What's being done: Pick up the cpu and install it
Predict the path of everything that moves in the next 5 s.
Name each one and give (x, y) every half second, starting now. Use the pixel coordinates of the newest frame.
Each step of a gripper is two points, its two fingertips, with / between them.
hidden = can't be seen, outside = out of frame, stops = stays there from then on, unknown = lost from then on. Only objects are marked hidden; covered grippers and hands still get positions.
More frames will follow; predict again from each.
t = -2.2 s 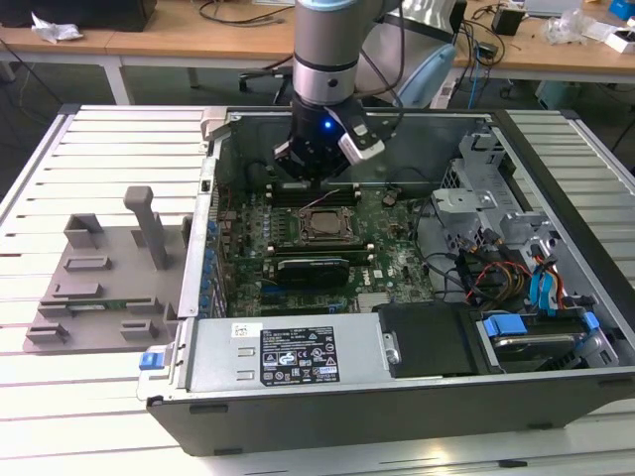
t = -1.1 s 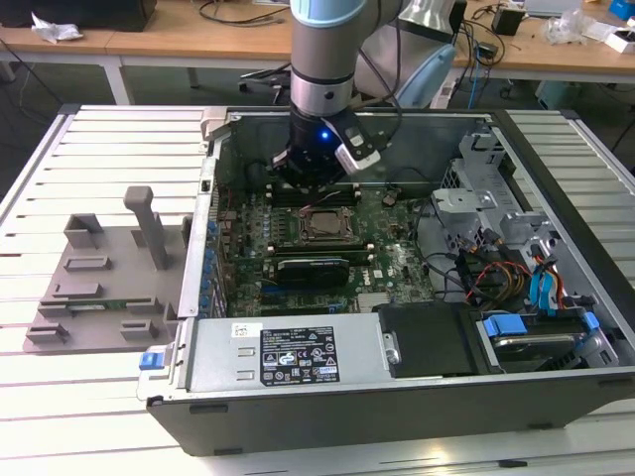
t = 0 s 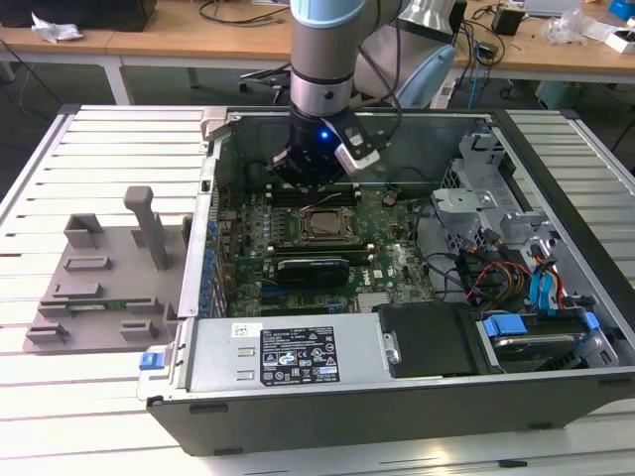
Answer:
gripper: (311, 202)/(310, 202) (312, 202)/(312, 202) (316, 202)/(315, 202) (329, 203)/(329, 203) (330, 203)/(330, 203) (331, 204)/(331, 204) (332, 204)/(332, 204) (334, 204)/(333, 204) (335, 205)/(335, 205) (334, 206)/(334, 206) (327, 206)/(327, 206)

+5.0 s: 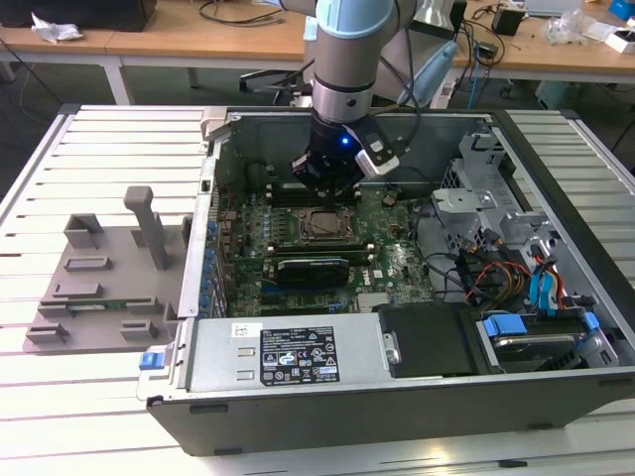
metal CPU socket lever: (322, 207) (322, 207) (322, 204) (320, 200) (319, 198) (316, 196) (316, 196) (319, 199) stops
gripper: (327, 206)/(327, 206) (326, 205)/(325, 205) (325, 202)/(325, 202) (325, 202)/(325, 202) (326, 196)/(326, 196) (327, 188)/(327, 188) (328, 179)/(328, 179) (329, 173)/(328, 173) (324, 175)/(323, 176) (321, 182)/(321, 182) (320, 190)/(319, 190)

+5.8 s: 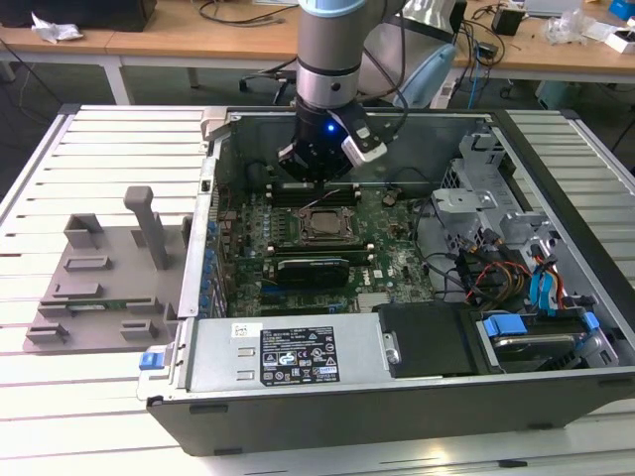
gripper: (316, 197)/(316, 197) (316, 198)/(316, 198) (317, 199)/(317, 199) (321, 200)/(320, 200) (325, 200)/(324, 200) (327, 202)/(327, 202) (330, 203)/(329, 203) (332, 204)/(331, 204) stops

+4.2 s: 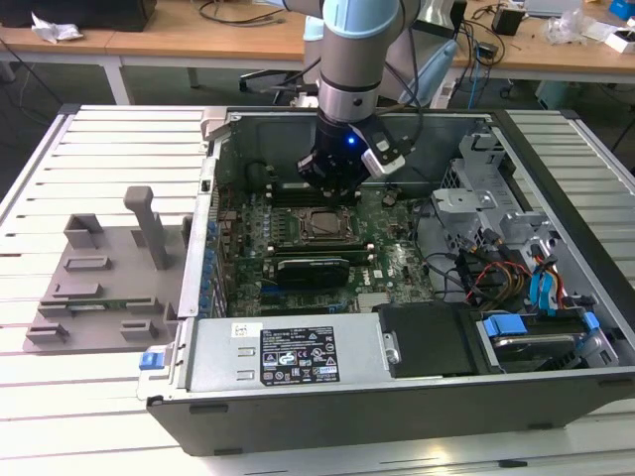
gripper: (332, 206)/(332, 206) (332, 207)/(332, 208) (333, 207)/(332, 207) (333, 207)/(332, 207) (333, 208)/(332, 208) (333, 207)/(333, 207) (333, 209)/(333, 209) (333, 209)/(333, 209) (333, 207)/(333, 207) (320, 207)/(320, 207) (317, 205)/(316, 205)

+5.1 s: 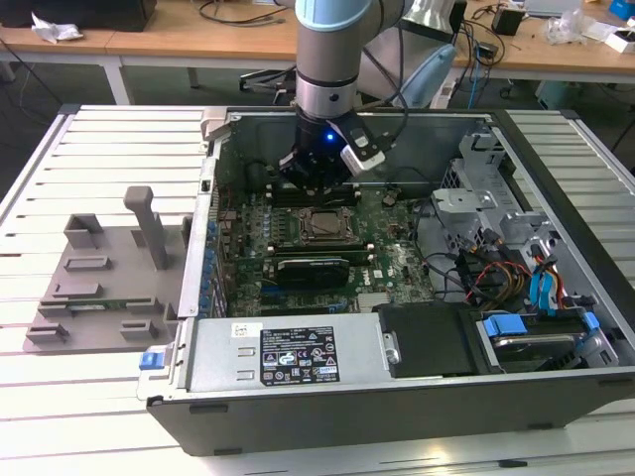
gripper: (317, 204)/(316, 204) (318, 204)/(317, 204) (322, 204)/(321, 204) (327, 203)/(327, 203) (331, 203)/(331, 203) stops

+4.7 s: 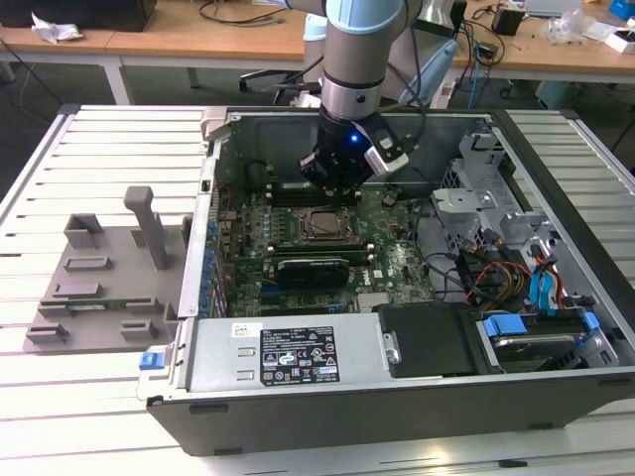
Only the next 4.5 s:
gripper: (335, 205)/(334, 205) (334, 207)/(334, 207) (334, 208)/(334, 208) (334, 209)/(334, 209) (335, 209)/(334, 209) (330, 208)/(329, 208) (321, 206)/(321, 207) stops

